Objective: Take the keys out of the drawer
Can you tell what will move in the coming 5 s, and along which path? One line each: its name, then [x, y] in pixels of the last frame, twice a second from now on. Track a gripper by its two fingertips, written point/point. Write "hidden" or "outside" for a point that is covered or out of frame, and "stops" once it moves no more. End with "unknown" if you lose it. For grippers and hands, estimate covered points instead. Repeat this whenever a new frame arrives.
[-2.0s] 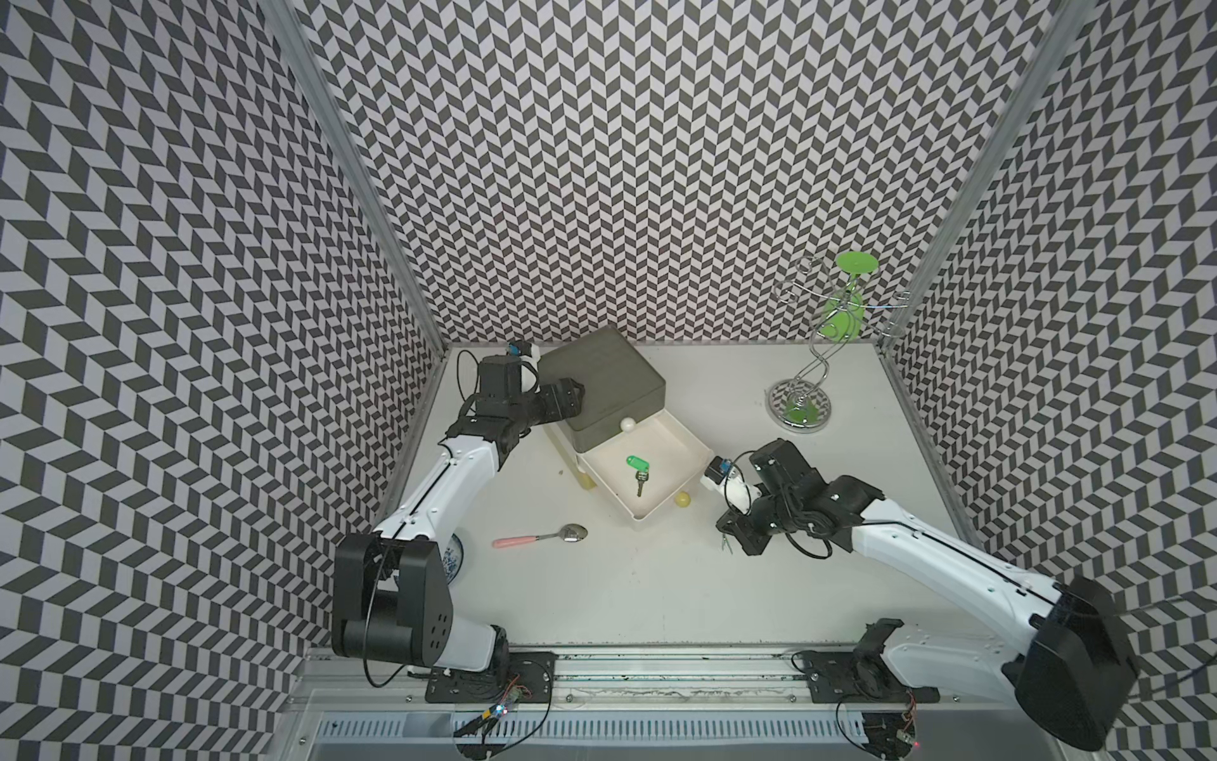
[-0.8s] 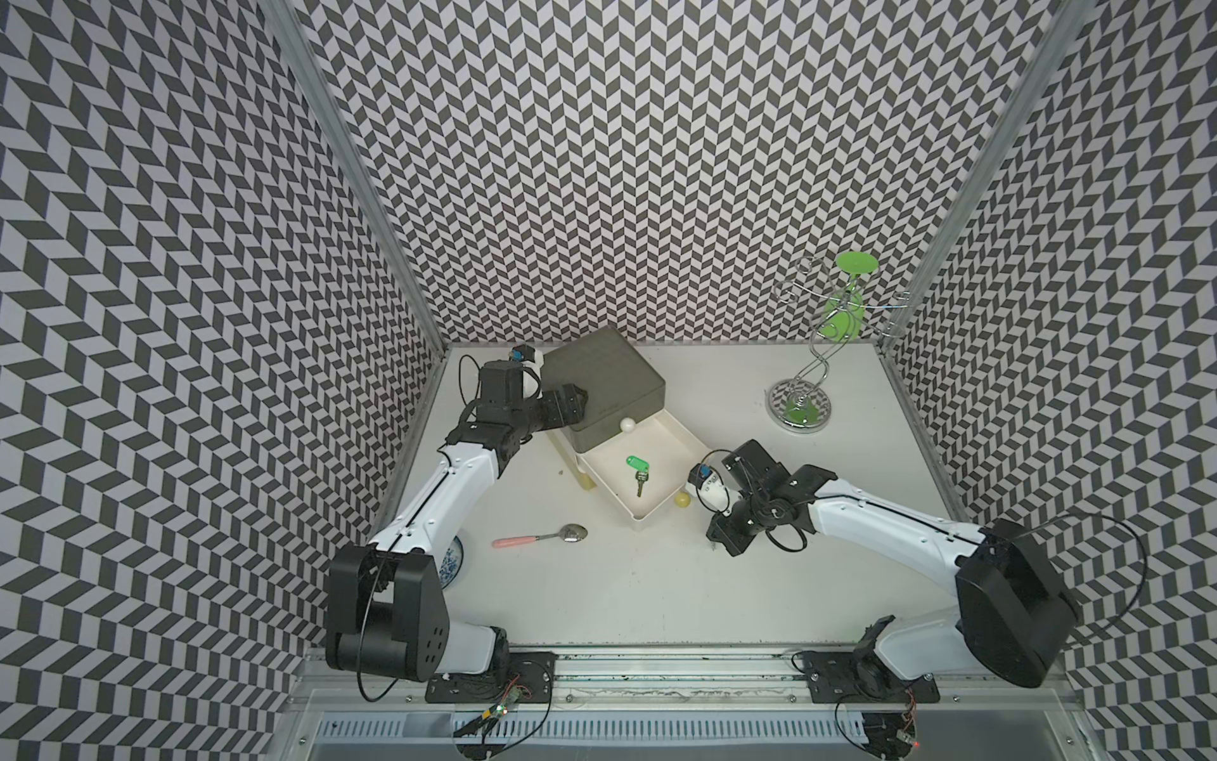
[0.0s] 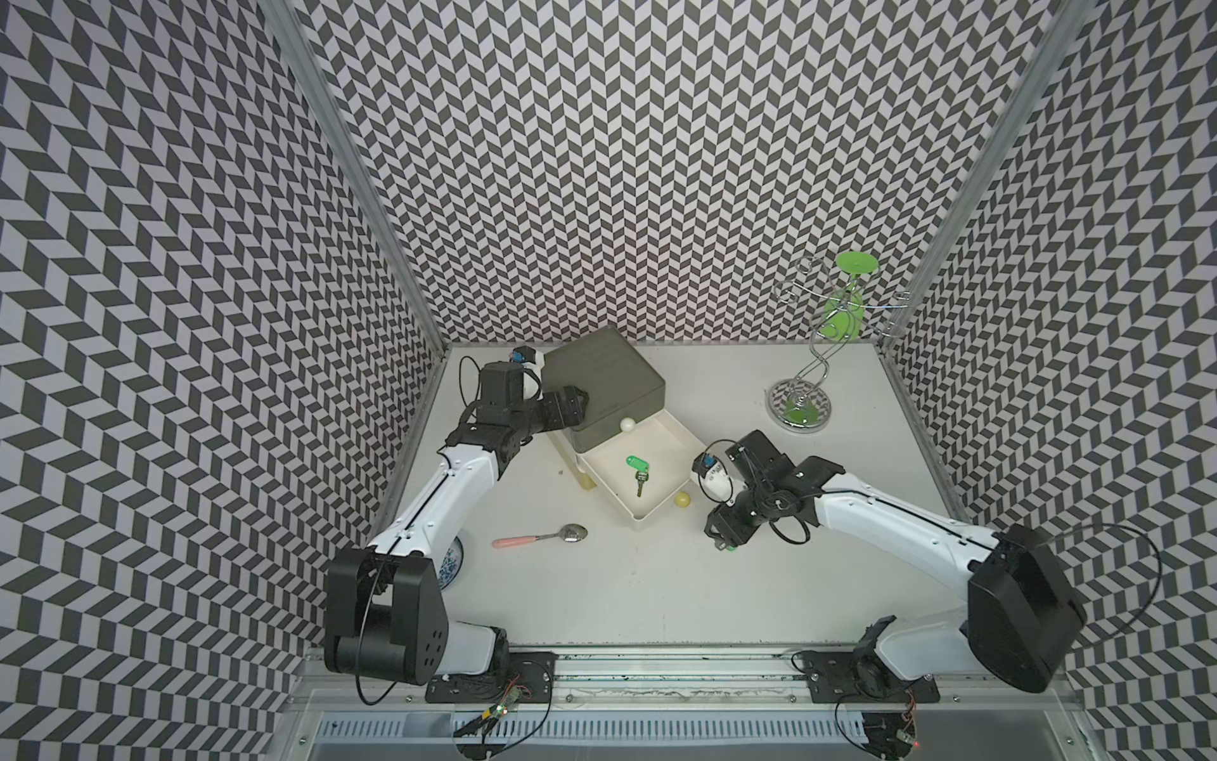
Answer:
robot's right gripper: [661, 468]/[663, 445] [666, 457]/[666, 453] [667, 453]/[667, 452] [674, 414]/[675, 412] [723, 485]/[723, 483] [711, 532]/[712, 531] [710, 537]/[711, 536] [707, 529]/[723, 512] [674, 469]/[699, 446] [629, 493]/[649, 474] [632, 494]/[654, 477]

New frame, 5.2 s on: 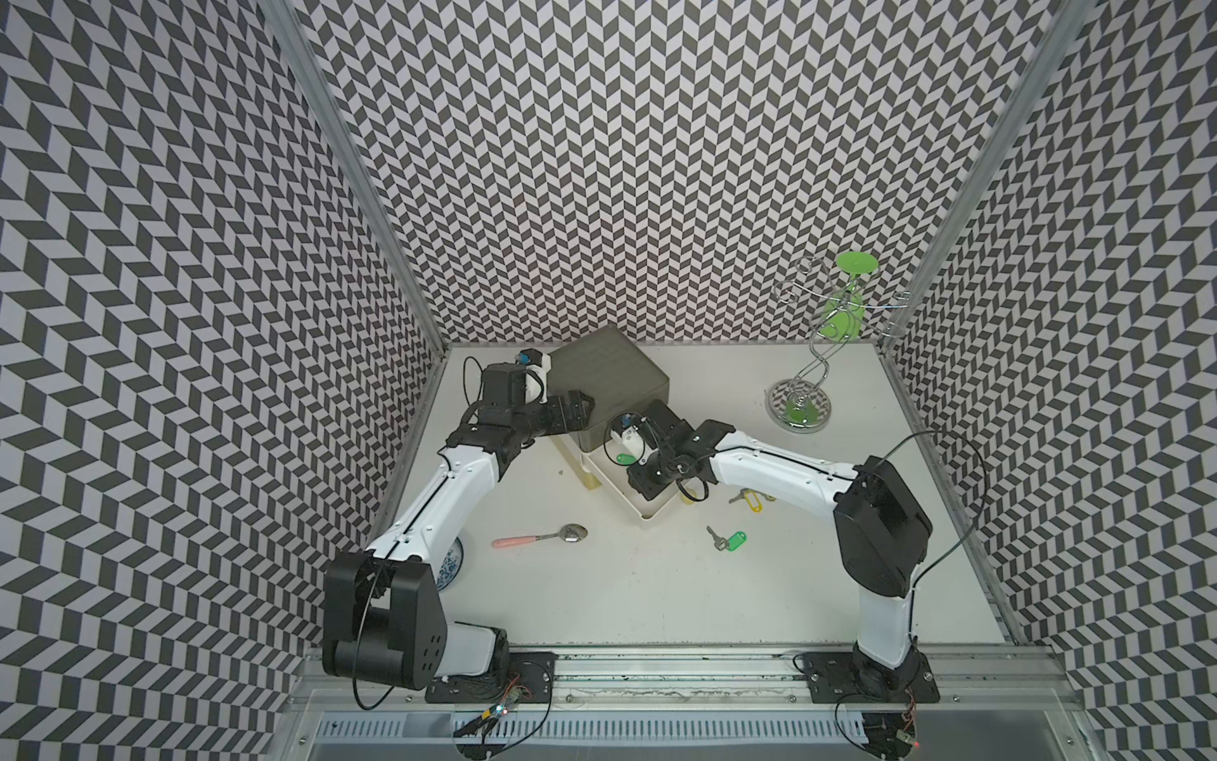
white drawer with yellow knob: [648, 464] [652, 462] [658, 460] [668, 454] stops
robot's right gripper: [631, 494]/[651, 479] [629, 487]/[649, 472] [633, 481]/[647, 470] [646, 472]/[647, 472] [671, 444]/[672, 444] [665, 443]/[690, 435] [646, 457]/[671, 446] [647, 463]/[663, 454] [661, 455]/[662, 454] [655, 455]/[673, 448] [652, 453]/[668, 450]

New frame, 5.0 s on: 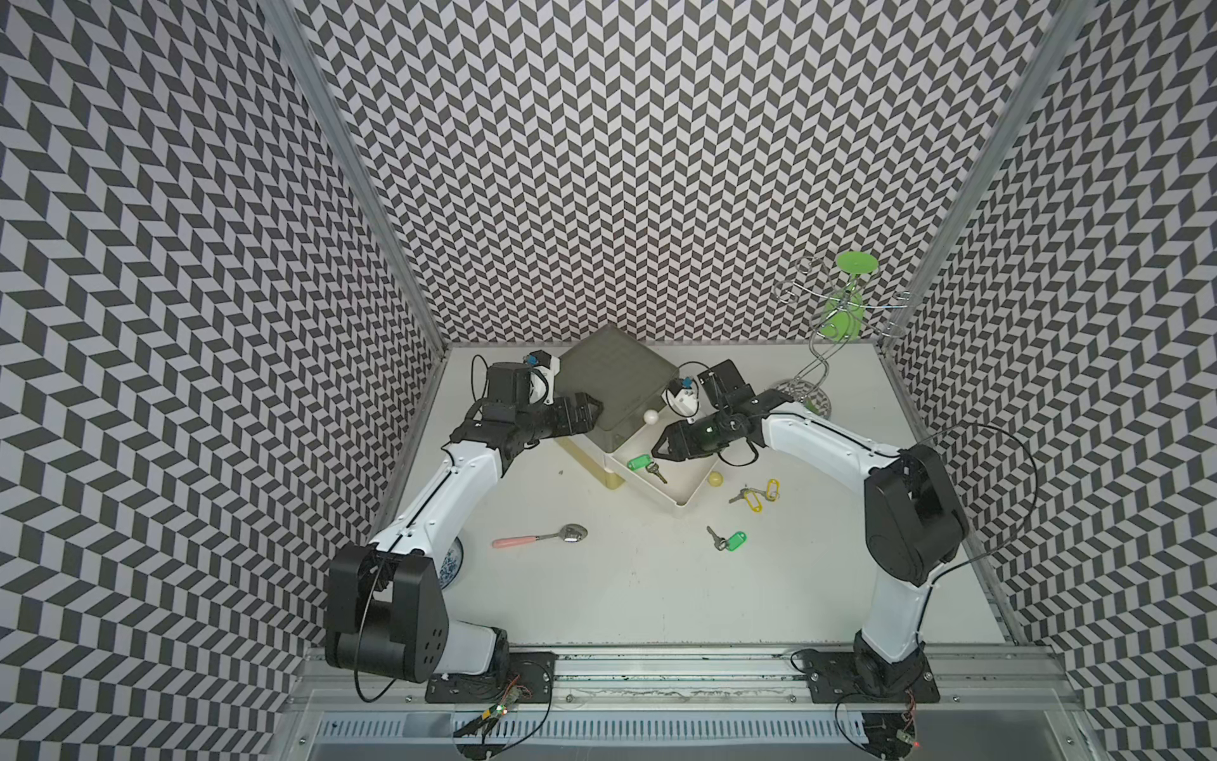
robot's right gripper: [652, 454]/[669, 451] [652, 464]/[670, 459] [652, 460]/[672, 451] [645, 457]/[654, 453] [640, 455]/[640, 455] [644, 463]/[645, 463] [647, 434]/[648, 434] [659, 441]/[660, 442] [644, 447]/[645, 448] [644, 460]/[645, 461] [659, 453]/[660, 453]

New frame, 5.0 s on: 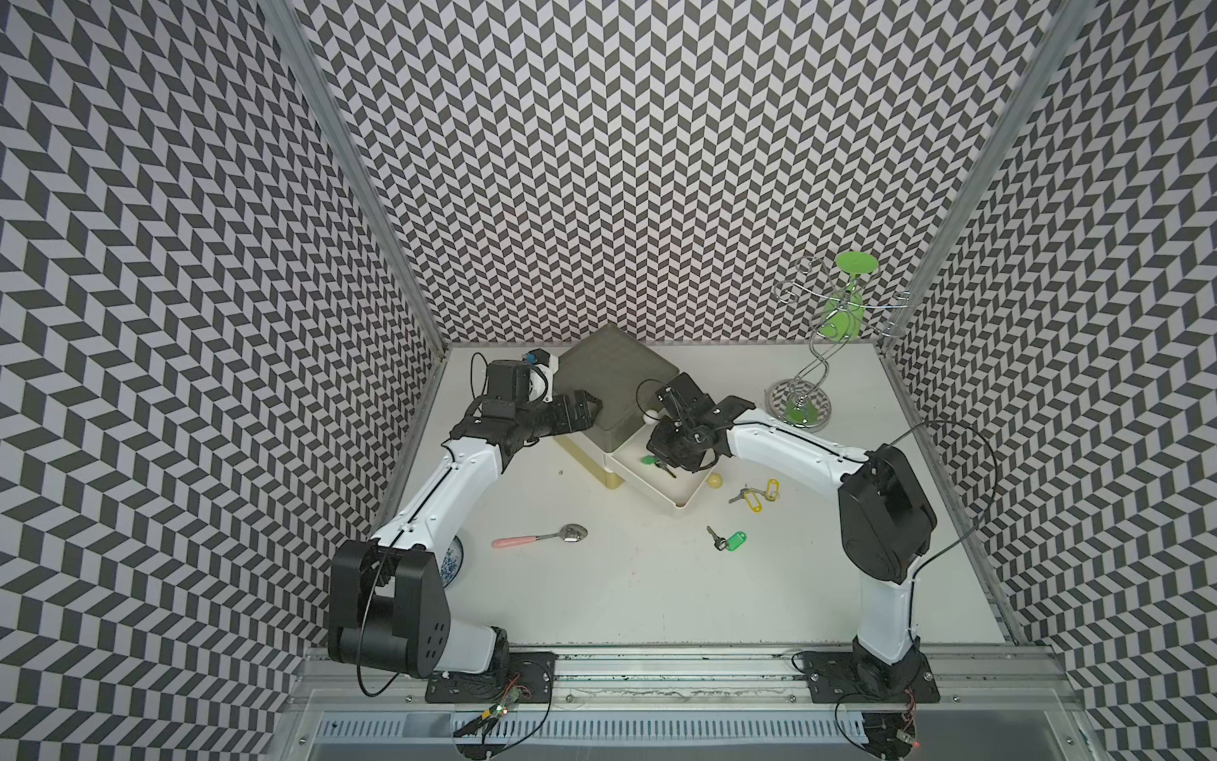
key with green tag: [656, 462] [662, 472] [661, 475] [660, 478] [660, 478] [662, 472] [672, 455] [711, 464] [751, 510] [743, 556] [735, 559]
robot's left gripper: [563, 412]/[601, 406] [563, 413]/[601, 406] [563, 413]/[601, 406] [563, 412]/[601, 406] [563, 412]/[600, 406] [563, 412]/[600, 406] [563, 412]/[600, 405] [555, 410]/[595, 405] [570, 403]/[610, 402] [585, 438]/[625, 442] [574, 434]/[617, 435]
robot's right gripper: [659, 453]/[660, 453] [678, 427]/[681, 428] [653, 460]/[669, 465] [654, 462]/[676, 468] [656, 467]/[671, 469] [660, 465]/[661, 465] [679, 435]/[680, 435] [739, 443]/[740, 443] [759, 505]/[760, 506] [749, 549]/[751, 549] [734, 537]/[755, 543]

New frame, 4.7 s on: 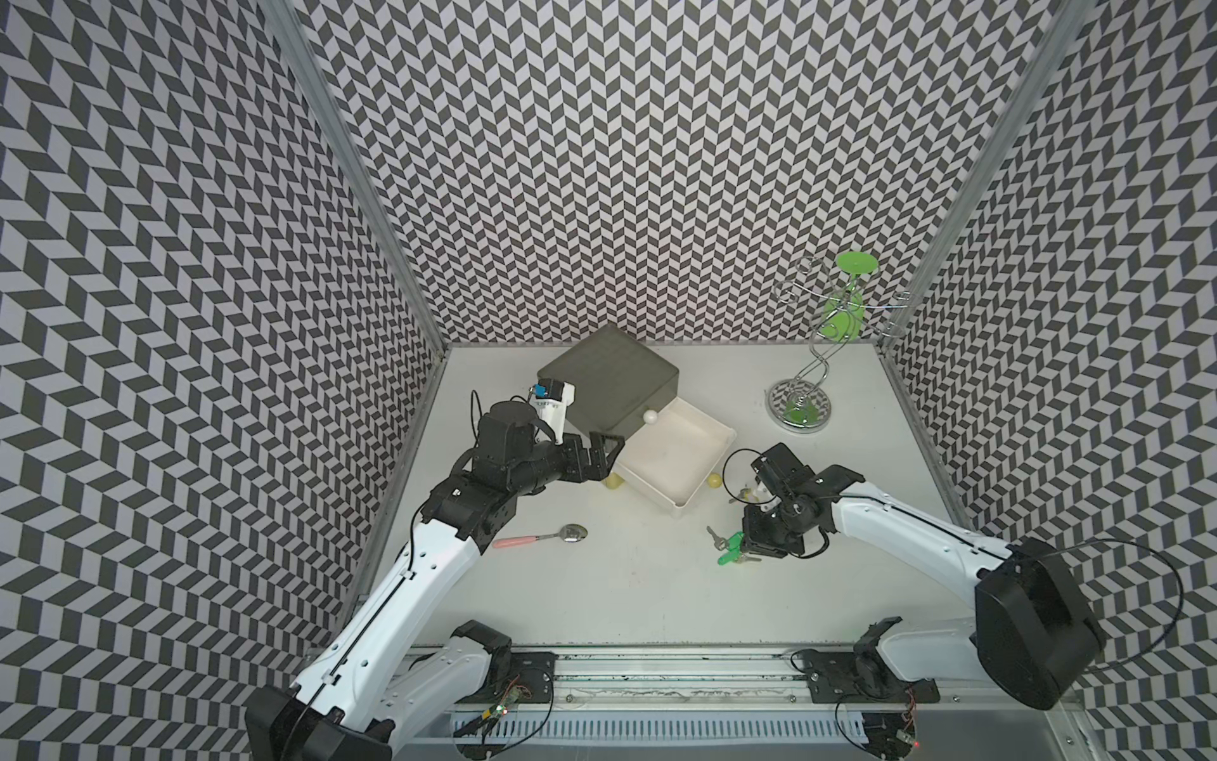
white drawer with yellow knob: [669, 455] [669, 455] [664, 451] [635, 431] [617, 418] stops
yellow drawer with grey knob: [614, 434] [614, 434] [614, 434] [614, 434] [614, 434] [614, 434] [614, 434] [614, 434] [614, 434] [638, 453] [655, 463]
robot's left gripper: [582, 437]/[623, 440] [566, 417]/[611, 414] [557, 405]/[602, 401] stops
robot's right gripper: [740, 548]/[750, 551] [727, 509]/[747, 515] [698, 484]/[716, 491] [655, 448]/[670, 457] [644, 439]/[658, 449] [649, 454]/[664, 467] [650, 455]/[662, 467] [647, 453]/[656, 463] [647, 452]/[652, 457] [671, 475]/[677, 481] [694, 484]/[699, 488]

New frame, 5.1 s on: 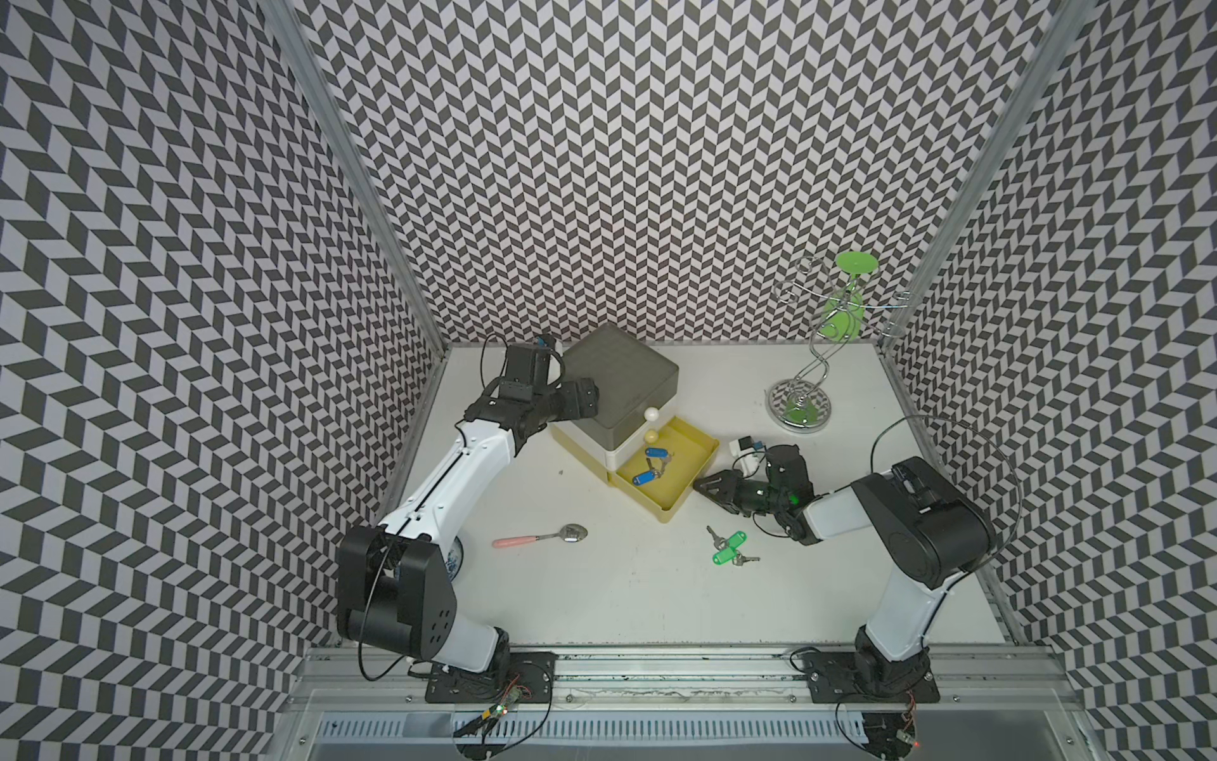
robot's right gripper: [696, 485]/[701, 490] [701, 491]/[707, 496] [706, 490]/[719, 499] [724, 473]/[742, 482] [672, 449]/[691, 451] [668, 452]/[686, 452] [670, 456]/[687, 453] [676, 454]/[690, 451] [683, 450]/[684, 450] [676, 443]/[677, 443] [667, 460]/[683, 456]

